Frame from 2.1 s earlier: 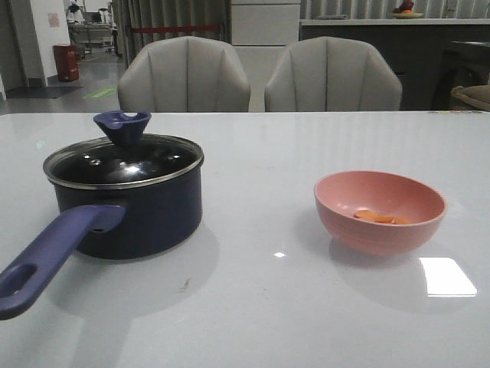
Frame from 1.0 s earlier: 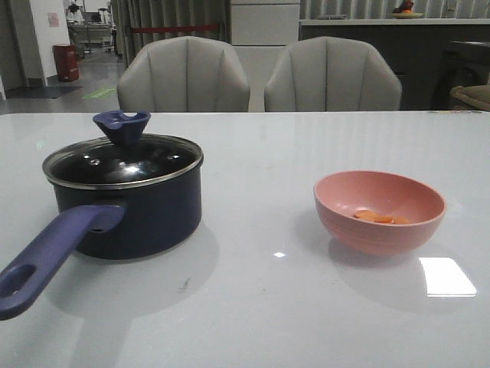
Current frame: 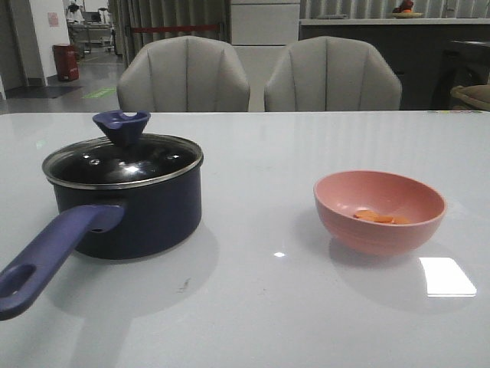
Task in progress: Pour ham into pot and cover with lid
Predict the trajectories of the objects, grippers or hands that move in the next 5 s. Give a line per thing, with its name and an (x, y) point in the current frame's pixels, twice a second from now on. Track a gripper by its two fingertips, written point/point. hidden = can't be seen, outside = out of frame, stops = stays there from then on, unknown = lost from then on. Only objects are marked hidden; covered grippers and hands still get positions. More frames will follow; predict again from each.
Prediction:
glass lid with blue knob: (123, 156) (123, 156) (123, 156) (123, 156) (123, 156) (123, 156) (123, 156) (123, 154) (105, 130) (72, 89) hidden
left gripper: outside outside outside outside (54, 93)/(130, 98) (79, 124)/(157, 130) (90, 133)/(162, 137) (96, 134)/(161, 137) (77, 108)/(143, 111) (41, 66)/(109, 69) outside

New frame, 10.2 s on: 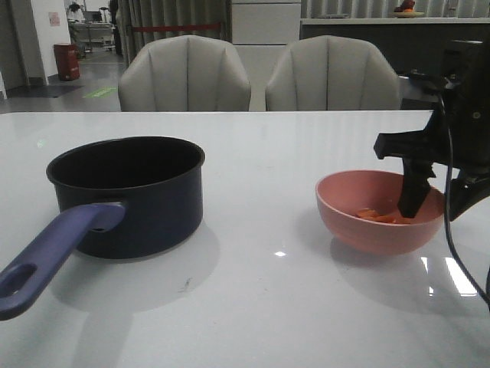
pink bowl: (381, 212) (345, 128) (170, 28) (153, 43) (135, 57) (117, 72) (181, 74) (321, 117) (375, 183) (376, 190) (376, 197)
orange ham slices: (381, 219) (347, 139) (169, 59) hidden hidden hidden hidden hidden hidden hidden hidden
right gripper: (407, 215)/(448, 219) (378, 130)/(398, 131) (211, 19)/(229, 27) (184, 47)/(201, 54) (157, 76)/(174, 82) (130, 103)/(146, 108) (195, 63)/(220, 69) (351, 116)/(372, 114) (404, 181)/(423, 176) outside outside

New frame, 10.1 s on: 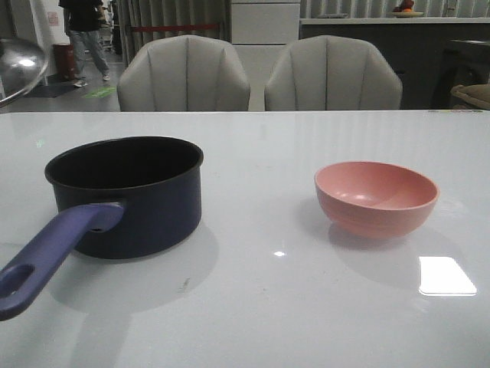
glass lid with blue knob: (4, 71) (89, 99) (117, 142) (123, 150) stops
left gripper: outside (58, 79)/(120, 84) (89, 123)/(149, 130) (89, 134)/(152, 141) (73, 80)/(139, 84) (59, 33)/(129, 35) outside outside outside outside outside

